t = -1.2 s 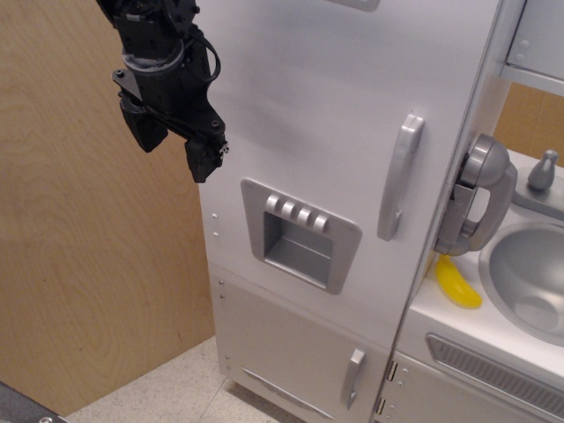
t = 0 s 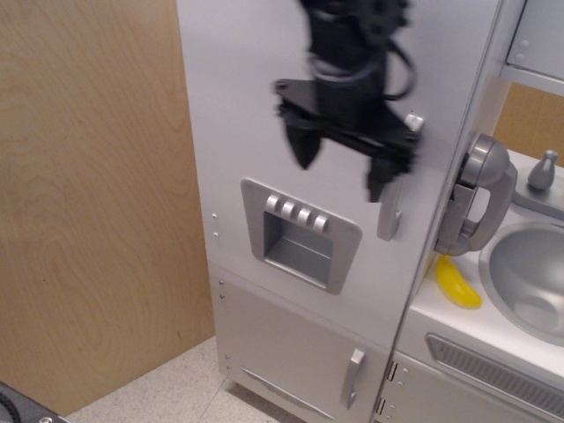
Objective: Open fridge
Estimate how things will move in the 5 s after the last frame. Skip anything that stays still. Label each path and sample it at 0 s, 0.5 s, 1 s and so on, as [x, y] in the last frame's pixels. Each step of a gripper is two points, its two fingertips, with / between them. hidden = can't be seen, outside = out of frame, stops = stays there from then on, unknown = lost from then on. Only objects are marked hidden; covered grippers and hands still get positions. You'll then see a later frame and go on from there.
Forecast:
white fridge door with ice dispenser: [327, 146] [327, 146] [327, 146] [319, 150] [307, 157] [294, 164] [292, 166] [292, 166] [246, 185] [161, 196] [112, 180]
black robot gripper: [305, 168]/[374, 201] [349, 165]/[412, 197] [368, 161]/[410, 182] [375, 187]/[412, 209] [365, 224]/[416, 263] [355, 262]/[421, 316] [375, 258]/[441, 313] [404, 244]/[466, 296] [330, 250]/[393, 307] [200, 224]/[266, 270] [109, 186]/[176, 216]

